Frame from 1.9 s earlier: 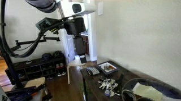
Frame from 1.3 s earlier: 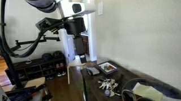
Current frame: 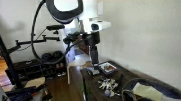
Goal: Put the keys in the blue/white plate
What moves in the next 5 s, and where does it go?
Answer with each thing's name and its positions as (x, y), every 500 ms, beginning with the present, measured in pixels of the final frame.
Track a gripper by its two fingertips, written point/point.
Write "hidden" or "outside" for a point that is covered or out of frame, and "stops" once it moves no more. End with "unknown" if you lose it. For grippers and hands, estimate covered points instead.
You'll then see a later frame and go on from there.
bunch of silver keys: (105, 83) (105, 83) (105, 83) (105, 83) (105, 83) (105, 83) (105, 83) (105, 83) (105, 83) (106, 83) (108, 81)
gripper: (97, 69)/(95, 61) (99, 71)/(98, 63) (99, 71)/(98, 63) (97, 74)/(97, 66) (99, 77)/(101, 69) (102, 80)/(105, 72) (103, 81)/(106, 72) (102, 82)/(105, 74) (101, 83)/(106, 75) (104, 84)/(108, 77) (108, 84)/(110, 79)

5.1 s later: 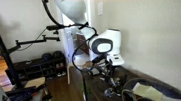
bunch of silver keys: (108, 80) (108, 79) (108, 77) (108, 74) (111, 68) (109, 64) (105, 62) (103, 61) (103, 61) (104, 63) (105, 65)
gripper: (109, 83)/(111, 80) (110, 81)/(111, 80) (110, 81)/(111, 79) (112, 76)/(112, 75) (114, 69)/(114, 68) (111, 64)/(111, 63) (108, 61)/(108, 60) (105, 60)/(105, 59) (105, 62)/(105, 61) (105, 62)/(105, 61) (108, 66)/(108, 65)

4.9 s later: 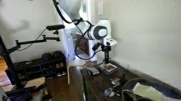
gripper: (108, 65)/(108, 64) (109, 67)/(109, 66) (111, 67)/(111, 64) (108, 64)/(109, 60) (107, 64)/(107, 59) (111, 71)/(110, 65) (112, 74)/(111, 67) (111, 73)/(110, 67) (106, 72)/(106, 66) (101, 69)/(101, 63) (103, 73)/(103, 66)

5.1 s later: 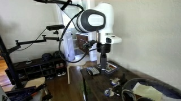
keys with round blue and silver tags: (109, 92) (109, 92) (109, 92) (109, 92) (109, 92) (109, 93) (109, 93) (109, 93) (111, 89) (113, 82) (113, 76)
gripper: (103, 73)/(103, 66) (105, 80)/(105, 72) (105, 82)/(105, 74) (105, 85)/(105, 77) (108, 90)/(108, 80) (108, 93)/(109, 86) (110, 91)/(110, 89) (110, 90)/(110, 90) (112, 86)/(112, 86) (114, 79)/(114, 79) (112, 74)/(112, 74)

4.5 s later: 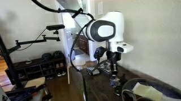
keys with round blue and silver tags: (113, 81) (112, 76) (112, 71) (111, 69) stops
gripper: (114, 79)/(113, 79) (112, 74)/(112, 74) (113, 68)/(112, 68) (112, 66)/(112, 66) (112, 65)/(111, 65) (110, 66)/(109, 66) (111, 67)/(108, 65) (113, 68)/(109, 64) (117, 69)/(112, 64) (119, 72)/(115, 67) (120, 75)/(117, 69)

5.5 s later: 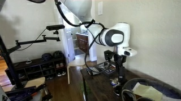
keys with black fob and strap: (118, 84) (118, 84) (118, 84) (118, 84) (118, 83) (118, 83) (117, 82) (117, 81) (118, 79) (116, 73) (116, 66)
gripper: (120, 80)/(117, 73) (121, 83)/(118, 76) (118, 85)/(117, 78) (117, 86)/(116, 80) (117, 83)/(117, 81) (118, 81)/(117, 80) (117, 81)/(117, 80) (117, 78)/(117, 78) (118, 71)/(118, 71) (117, 65)/(117, 64) (117, 58)/(117, 58)

